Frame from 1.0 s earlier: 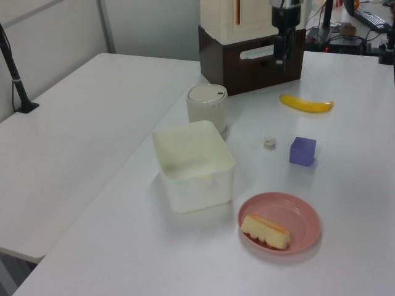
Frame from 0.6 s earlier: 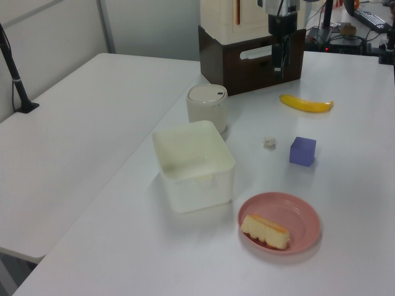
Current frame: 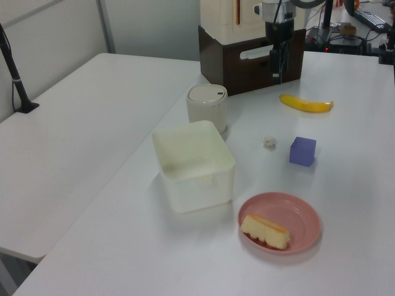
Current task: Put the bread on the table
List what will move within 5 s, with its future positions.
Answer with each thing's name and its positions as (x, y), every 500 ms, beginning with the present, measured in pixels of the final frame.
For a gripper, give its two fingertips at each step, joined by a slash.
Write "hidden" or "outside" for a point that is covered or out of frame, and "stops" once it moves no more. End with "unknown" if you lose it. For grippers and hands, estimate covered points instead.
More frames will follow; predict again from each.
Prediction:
piece of bread: (265, 232) (265, 232) (265, 232) (265, 232) (265, 232) (265, 232) (265, 232) (265, 232) (265, 232) (270, 215) (272, 180)
gripper: (284, 70)/(278, 84) (283, 69)/(276, 82) (282, 69)/(276, 82) (282, 69)/(276, 82) (284, 71)/(279, 84) (284, 95)/(279, 112) (272, 155)/(259, 176) (267, 194)/(252, 215) (270, 217)/(257, 237) (269, 223)/(267, 226) (271, 160)/(270, 161)

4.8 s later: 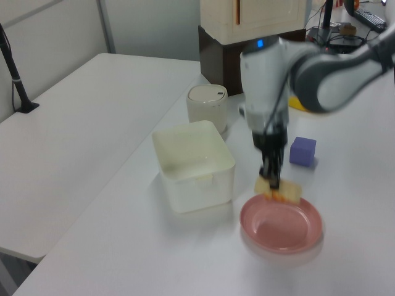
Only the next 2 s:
piece of bread: (278, 190) (262, 160) (251, 135) (249, 125) (248, 125)
small white paper ball: hidden (269, 142) (273, 137) (276, 133) (277, 133)
gripper: (276, 189)/(275, 191) (261, 128)/(259, 129) (268, 103)/(255, 113) (268, 101)/(255, 113) (266, 92)/(256, 105)

